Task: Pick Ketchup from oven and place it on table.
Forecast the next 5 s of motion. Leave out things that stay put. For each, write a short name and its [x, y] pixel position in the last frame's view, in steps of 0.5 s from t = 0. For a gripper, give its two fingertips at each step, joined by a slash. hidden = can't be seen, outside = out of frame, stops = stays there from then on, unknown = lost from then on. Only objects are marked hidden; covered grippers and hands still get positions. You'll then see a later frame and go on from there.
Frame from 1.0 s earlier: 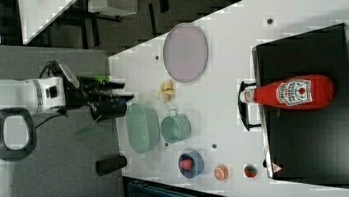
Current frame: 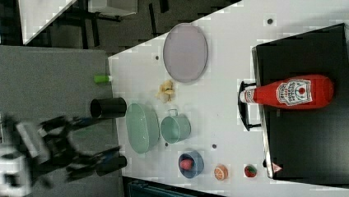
red ketchup bottle: [292, 93] [292, 93] [292, 93] [296, 91] [300, 89] [292, 87] [241, 80] [190, 79] [139, 86] [159, 93] [193, 101]
black robot gripper: [103, 118]/[121, 147] [188, 101]/[202, 137] [261, 83]/[271, 123] [273, 80]/[281, 115] [284, 79]/[289, 108] [283, 76]/[286, 102] [234, 69]/[239, 97] [184, 69]/[192, 95] [133, 79]/[145, 95] [152, 88]/[163, 103] [184, 96]/[194, 111]

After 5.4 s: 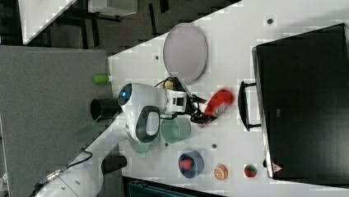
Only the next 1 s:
red ketchup bottle: [218, 106] [218, 110] [219, 114]
black robot gripper: [207, 101]/[217, 118] [152, 84]/[166, 101] [101, 67]/[118, 86]

